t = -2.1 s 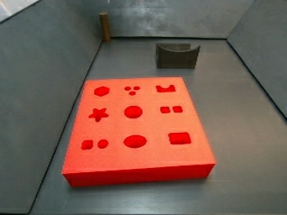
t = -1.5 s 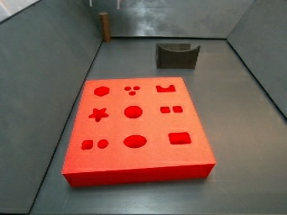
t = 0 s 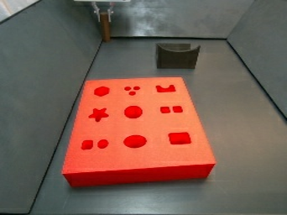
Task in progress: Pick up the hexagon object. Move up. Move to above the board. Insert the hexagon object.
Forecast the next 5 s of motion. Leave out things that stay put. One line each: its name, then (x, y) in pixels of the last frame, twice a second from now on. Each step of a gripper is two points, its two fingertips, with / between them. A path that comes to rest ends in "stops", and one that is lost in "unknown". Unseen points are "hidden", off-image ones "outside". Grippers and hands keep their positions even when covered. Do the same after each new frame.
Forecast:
brown hexagonal peg: (105, 27) (106, 27) (106, 26) (104, 20) (101, 13) (96, 0) (92, 0) hidden hidden hidden hidden
gripper: (110, 21)/(101, 21) (111, 22)/(101, 22) (110, 21)/(101, 21) (110, 12)/(100, 13) (106, 5)/(96, 5) outside outside outside stops

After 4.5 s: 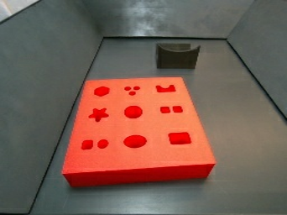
brown hexagonal peg: hidden hidden hidden hidden hidden (96, 0) (98, 0) (104, 0) (115, 0) (125, 0) (120, 0)

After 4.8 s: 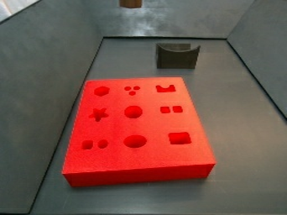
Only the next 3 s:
brown hexagonal peg: (130, 0) (106, 0) (94, 30) (93, 52) (96, 64) (96, 73) (100, 83)
gripper: outside outside (108, 17)/(85, 16) (105, 41)/(84, 41) (108, 55)/(88, 56) (105, 65)/(87, 66) (110, 74)/(92, 76)

